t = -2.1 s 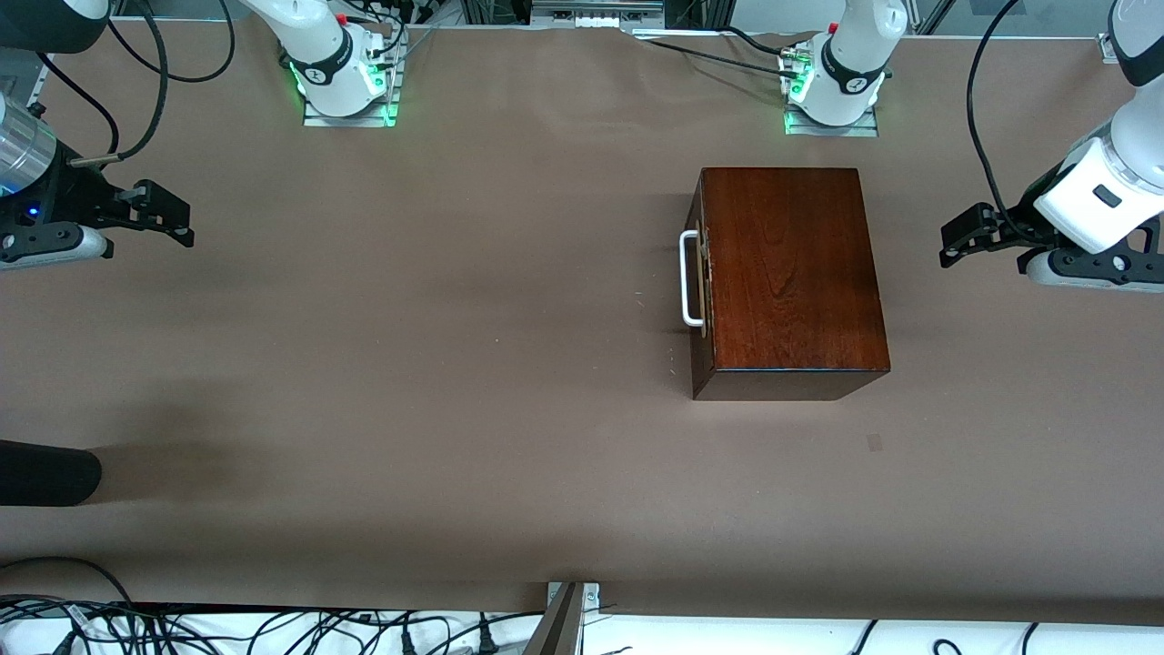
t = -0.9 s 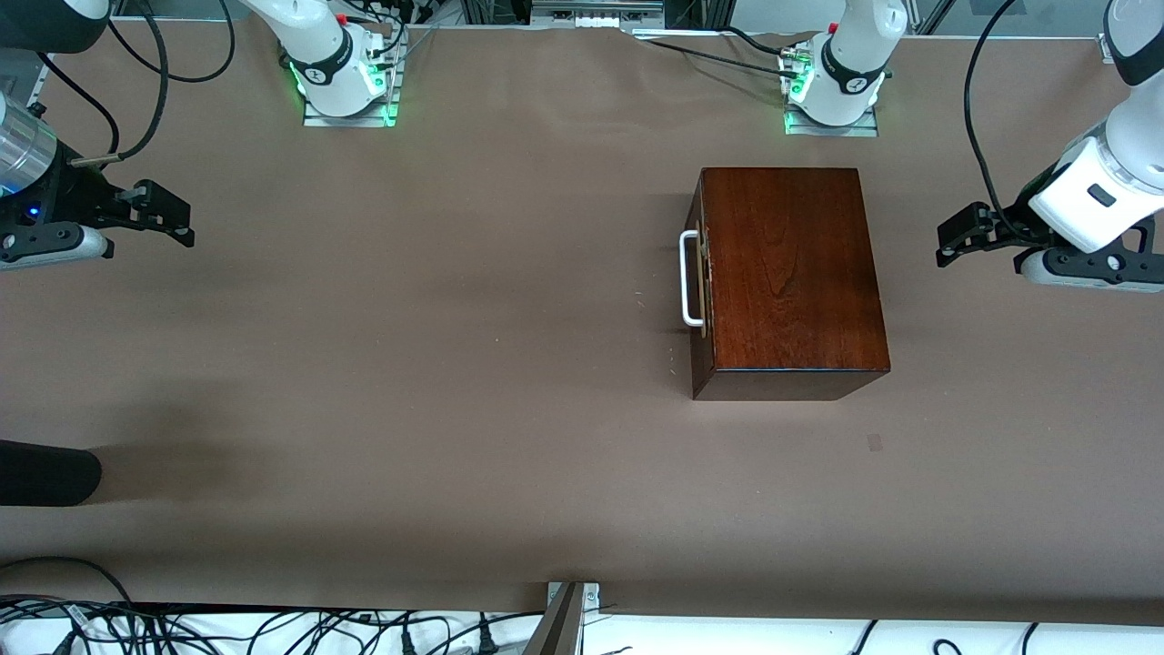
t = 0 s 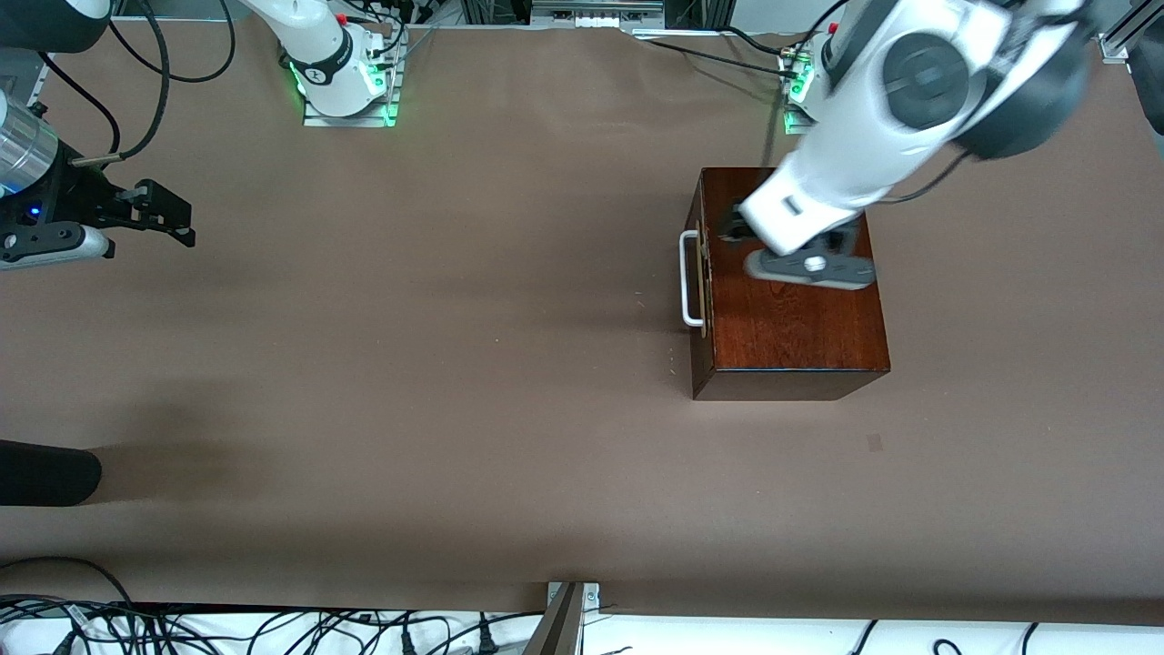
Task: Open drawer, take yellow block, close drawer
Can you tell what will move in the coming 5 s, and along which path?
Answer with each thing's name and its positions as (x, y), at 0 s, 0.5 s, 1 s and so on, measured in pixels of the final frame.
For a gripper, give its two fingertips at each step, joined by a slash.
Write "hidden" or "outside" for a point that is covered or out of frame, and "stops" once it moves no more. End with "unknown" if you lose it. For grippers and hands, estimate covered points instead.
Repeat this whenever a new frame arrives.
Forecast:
wooden drawer with white handle: (777, 280) (777, 280) (777, 280) (777, 280) (777, 280) (776, 280) (762, 280) (734, 280) (728, 280) (719, 280) (717, 280)
robot's left gripper: (728, 241)/(793, 249) (646, 261)/(704, 261) (648, 268)/(702, 269) (642, 265)/(694, 267) (637, 265)/(687, 266) (637, 273)/(686, 273) (621, 275)/(671, 272) (594, 276)/(643, 272) (588, 275)/(637, 271) (573, 269)/(625, 266) (612, 268)/(669, 267)

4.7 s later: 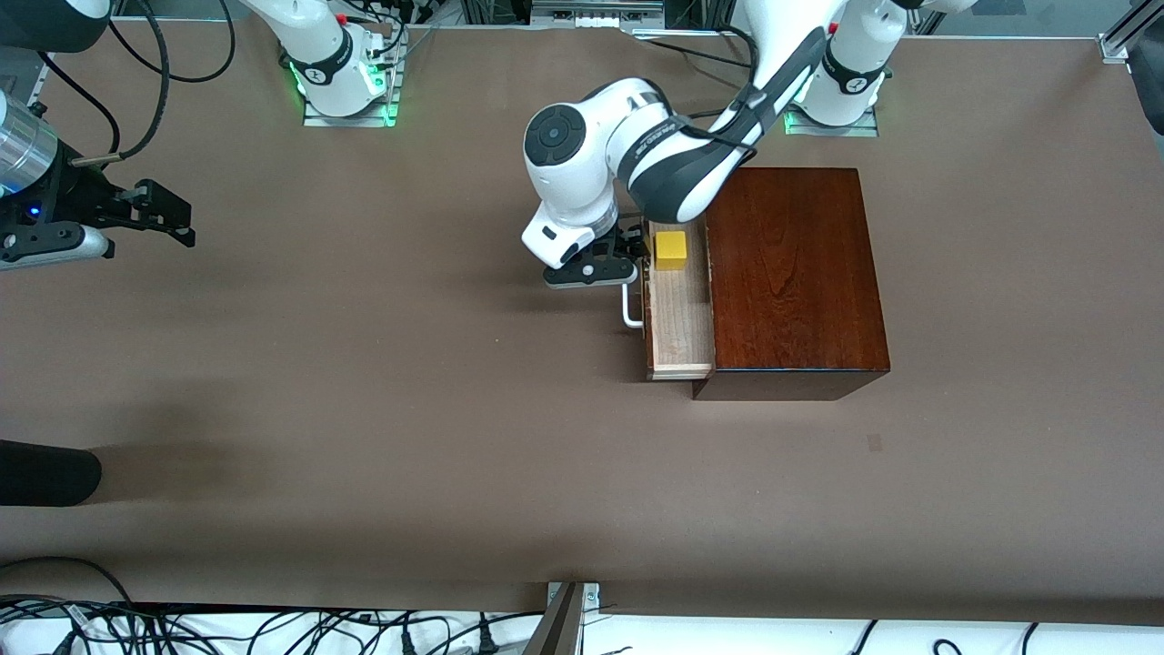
robot's left gripper: (578, 266)/(631, 261) (651, 272)/(712, 273) (756, 273)/(825, 281) (874, 270)/(948, 282) (934, 274)/(1009, 287) (942, 248)/(1014, 257) stops
robot's right gripper: (116, 251)/(189, 241) (115, 251)/(188, 241) (119, 253)/(192, 243) (112, 253)/(186, 242) (138, 237)/(210, 218) (320, 220)/(379, 178) (509, 217)/(542, 167) (632, 236)/(644, 188) (674, 268)/(678, 223) stops

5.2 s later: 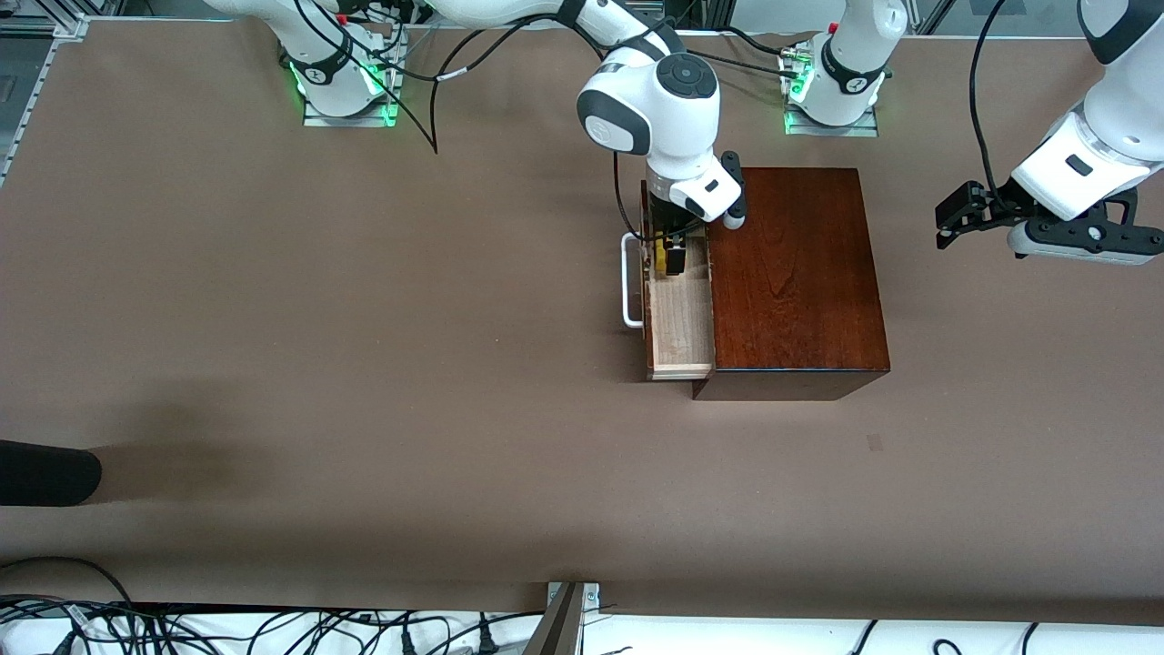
yellow block: (671, 249) (661, 245) (651, 240) (621, 244) (489, 294) (357, 344) (326, 346) (330, 331) (337, 316) stops
robot's left gripper: (942, 241)/(1014, 250) (942, 240)/(1013, 249) (941, 239)/(1013, 247) (942, 239)/(1014, 248) (941, 240)/(1013, 248) (941, 240)/(1013, 249) (941, 240)/(1013, 249) (941, 240)/(1013, 249) (941, 245)/(1014, 254) (936, 249)/(1009, 258) (934, 276)/(1008, 287)
robot's right gripper: (672, 272)/(670, 231) (672, 267)/(671, 242) (678, 260)/(679, 234) (621, 259)/(630, 229) (440, 337)/(468, 304) (310, 372)/(343, 347) (288, 345)/(321, 331) (311, 332)/(340, 326) (320, 316)/(348, 311) (322, 316)/(349, 311) (309, 322)/(352, 314)

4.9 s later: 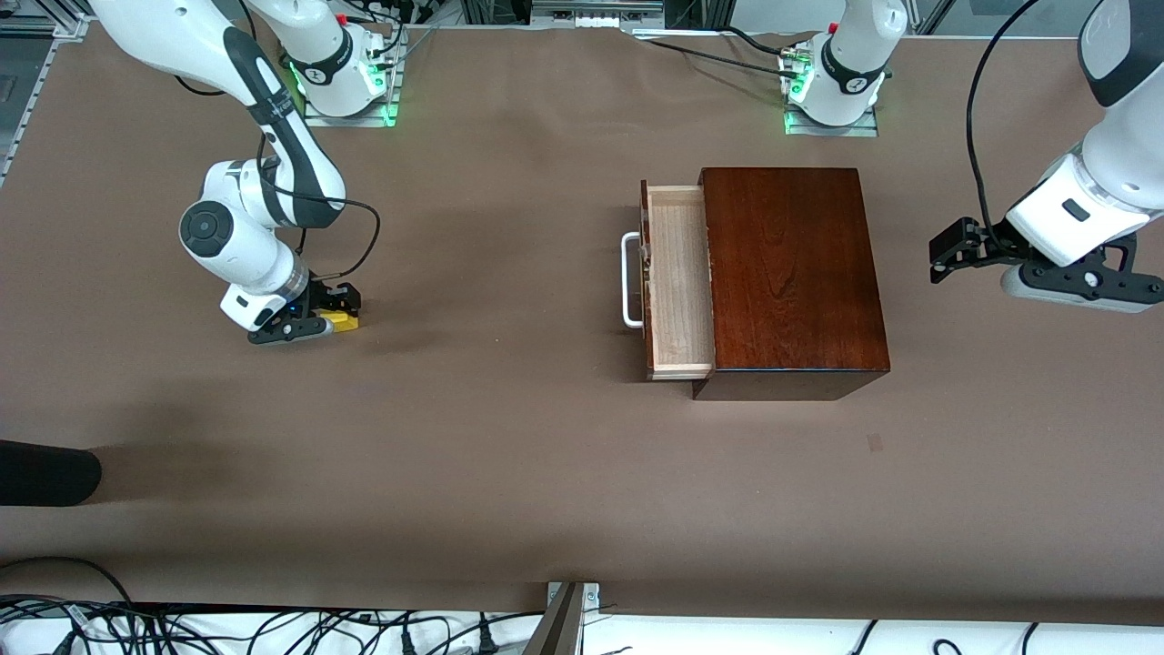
wooden drawer with white handle: (717, 280) (717, 280) (717, 280) (717, 280) (717, 280) (717, 280) (717, 280) (746, 280) (774, 280) stops
robot's left gripper: (936, 274)/(1010, 285) (901, 262)/(974, 278) (821, 219)/(883, 257) (665, 218)/(697, 269) (604, 195)/(607, 250) (601, 226)/(596, 276) (624, 232)/(619, 281) (649, 230)/(646, 280) (678, 235)/(679, 286) (671, 219)/(676, 273) (727, 166)/(765, 218)
robot's right gripper: (314, 319)/(352, 313) (274, 319)/(326, 309) (196, 278)/(263, 262) (171, 245)/(242, 229) (159, 243)/(232, 229) stops

